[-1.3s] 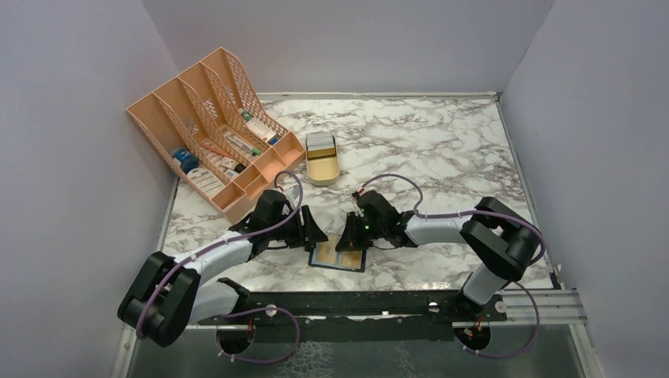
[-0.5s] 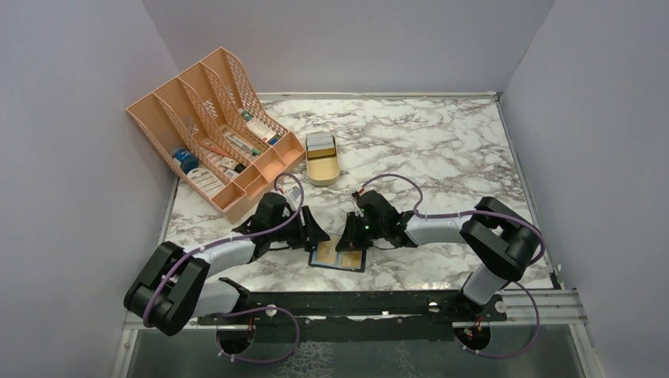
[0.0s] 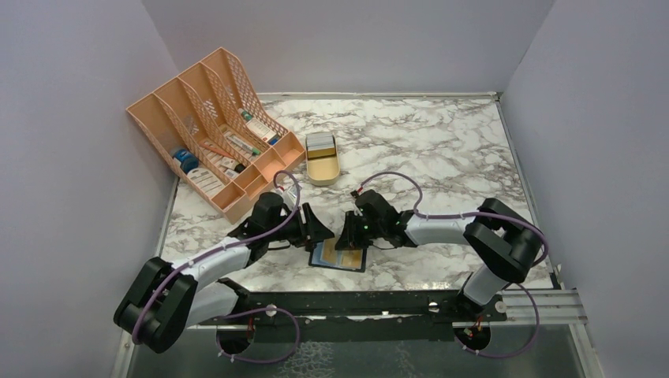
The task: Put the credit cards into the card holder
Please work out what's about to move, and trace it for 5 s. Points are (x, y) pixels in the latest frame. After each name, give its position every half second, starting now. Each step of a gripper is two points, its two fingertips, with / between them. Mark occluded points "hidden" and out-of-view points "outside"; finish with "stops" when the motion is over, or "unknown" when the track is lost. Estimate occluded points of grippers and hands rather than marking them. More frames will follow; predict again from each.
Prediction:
robot's left gripper: (325, 238)/(334, 234) (337, 241)/(345, 239) (345, 245)/(354, 243) (344, 241)/(354, 239) (313, 224)/(325, 222) (308, 140)/(322, 146) (312, 136)/(323, 146) (319, 140)/(326, 151) stops
robot's right gripper: (337, 246)/(341, 246) (349, 235)/(355, 235) (365, 228)/(373, 228) (363, 241)/(373, 241) (365, 250)/(371, 250) (358, 239)/(363, 239) (359, 229)/(370, 228) (364, 229)/(374, 228) stops

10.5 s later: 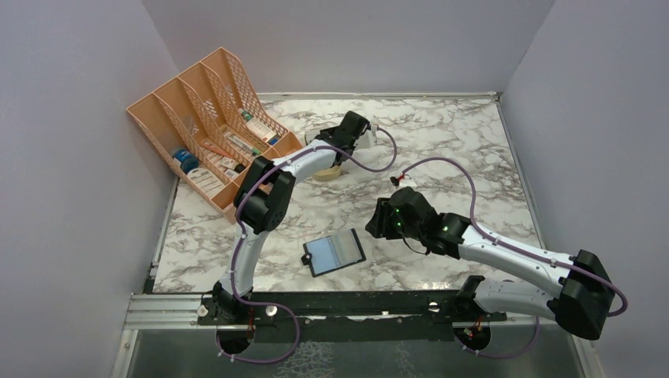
gold credit card with black stripe: hidden hidden hidden hidden hidden hidden (324, 162) (325, 203) (326, 242) (327, 250) (329, 253)
robot's left gripper: (321, 134)/(323, 142) (321, 138)/(322, 143) (321, 142)/(321, 143) (321, 143)/(321, 143) (322, 141)/(322, 141) (325, 134)/(325, 134) (322, 150)/(322, 150) (319, 215)/(319, 215) (320, 236)/(320, 236) (319, 249)/(319, 249) (326, 249)/(326, 249)
robot's right gripper: (367, 226)/(378, 226) (368, 227)/(379, 227) (368, 227)/(379, 226) (368, 227)/(379, 226) (368, 227)/(379, 226) (367, 227)/(378, 226) (362, 235)/(373, 234) (356, 240)/(366, 239) (346, 234)/(356, 232) (344, 236)/(353, 234) (352, 238)/(359, 237)

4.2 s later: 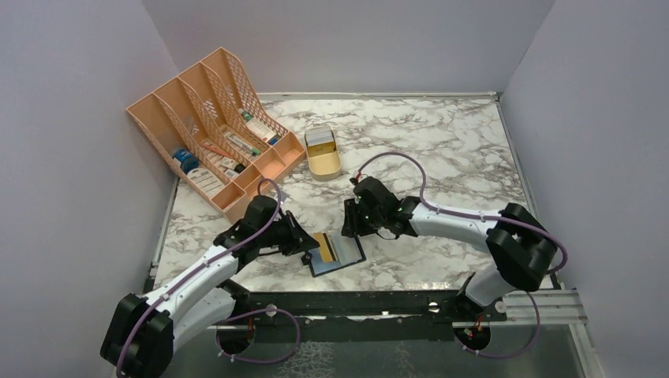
gold credit card with black stripe: (325, 247) (328, 251) (330, 254) stops
robot's left gripper: (319, 243)/(319, 243) (321, 251)/(321, 251) (327, 250)/(327, 250) (330, 257)/(330, 257) (330, 258)/(330, 258) (329, 252)/(329, 252) stops
robot's right gripper: (343, 232)/(352, 230) (346, 236)/(353, 234) (355, 240)/(361, 239) (355, 240)/(365, 239) (356, 246)/(366, 244) stops

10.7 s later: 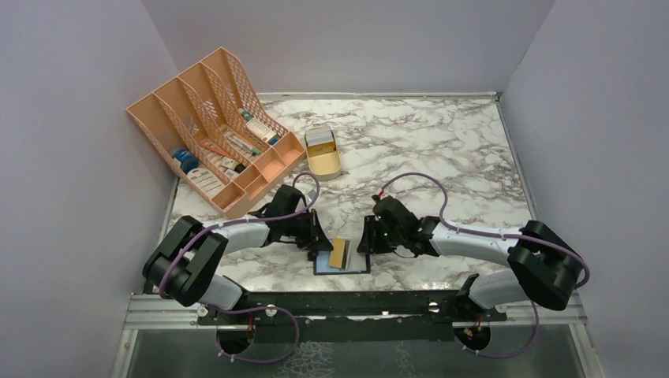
robot's right gripper: (359, 249)/(367, 249) (364, 258)/(373, 258) (362, 262)/(369, 262) (362, 262)/(368, 262) (361, 260)/(367, 261) (348, 247)/(353, 247) (343, 245)/(348, 246) (343, 245)/(348, 246) (344, 245)/(349, 245) (352, 246)/(361, 247) (363, 257)/(371, 257)

